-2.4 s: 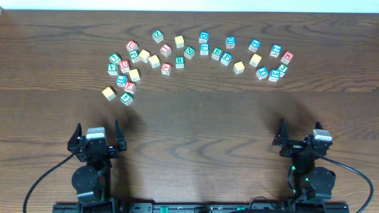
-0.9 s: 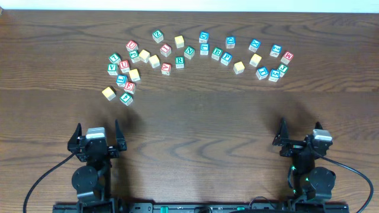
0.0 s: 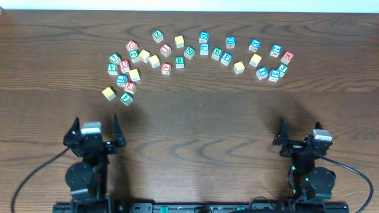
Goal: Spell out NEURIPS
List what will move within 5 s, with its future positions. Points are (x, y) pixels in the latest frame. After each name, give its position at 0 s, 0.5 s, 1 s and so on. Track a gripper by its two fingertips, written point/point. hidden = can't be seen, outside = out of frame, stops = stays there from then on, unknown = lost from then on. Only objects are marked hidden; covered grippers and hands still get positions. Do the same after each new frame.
robot's left gripper: (78, 118)/(113, 116) (82, 83)/(117, 84) (114, 47)/(147, 55) (147, 46)/(174, 55) (156, 42)/(183, 51) (161, 48)/(187, 55) (156, 16)/(184, 21) (165, 23)/(191, 28) (175, 40)/(193, 45) (177, 44)/(191, 49) (181, 48)/(194, 52)
robot's right gripper: (283, 119)/(315, 122) (283, 119)/(315, 122) (283, 119)/(315, 122) (283, 119)/(315, 122) (283, 118)/(315, 122) (275, 120)/(306, 119) (277, 84)/(310, 83) (271, 67)/(301, 69) stops

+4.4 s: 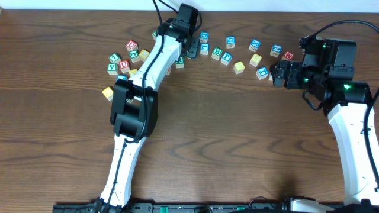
green N block: hidden hidden hidden hidden hidden hidden hidden hidden (170, 89) (174, 94) (175, 96)
robot's left gripper: (177, 45)/(192, 49) (179, 47)/(193, 51) (184, 47)/(197, 51) (184, 46)/(197, 50) (185, 50)/(194, 52) (186, 49)/(193, 51) (184, 43)/(191, 45) (161, 61)/(169, 61) (164, 85)/(171, 84) (171, 93)/(177, 92) (171, 94)/(178, 94)

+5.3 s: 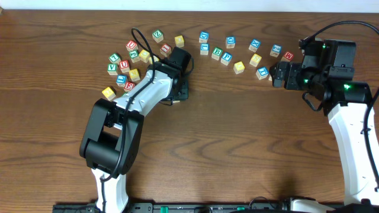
robot's left gripper: (169, 94)/(179, 94) (169, 93)/(179, 94) (157, 69)/(170, 69) (133, 62)/(146, 60) (129, 63)/(143, 61) (128, 60)/(145, 57) (132, 63)/(149, 59) (137, 58)/(153, 53) (112, 73)/(128, 70) (121, 84)/(133, 85) (122, 86)/(134, 86)
robot's right gripper: (270, 69)/(300, 71) (270, 69)/(300, 71) (271, 67)/(300, 68) (271, 66)/(300, 68) (268, 67)/(297, 67) (265, 68)/(293, 68) (258, 67)/(286, 67) stops

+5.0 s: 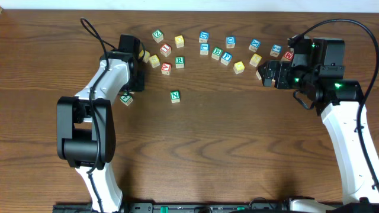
robot's left gripper: (122, 86)/(134, 87) (123, 84)/(134, 85) (123, 85)/(135, 86) (125, 87)/(135, 87) (127, 87)/(133, 87) (124, 80)/(131, 80) (155, 74)/(162, 74) (184, 85)/(191, 85) (184, 98)/(191, 97) (184, 96)/(191, 95) (181, 94)/(191, 93)

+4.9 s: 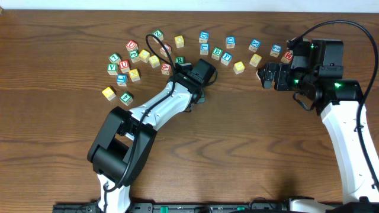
robot's left gripper: (181, 94)/(191, 93) (181, 94)/(191, 93) (177, 78)/(189, 78) (114, 48)/(128, 45) (116, 54)/(129, 51) (117, 63)/(130, 61) stops

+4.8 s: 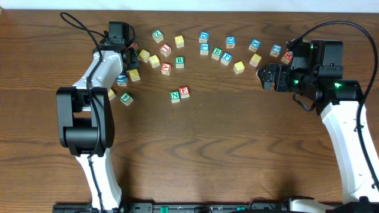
robot's left gripper: (116, 65)/(128, 62) (119, 69)/(128, 67) (120, 67)/(127, 66) (122, 51)/(129, 50) (173, 71)/(180, 71) (191, 83)/(198, 83) (192, 93)/(199, 93) (192, 96)/(202, 95) (189, 94)/(203, 94) (174, 59)/(189, 58) (165, 40)/(179, 39)

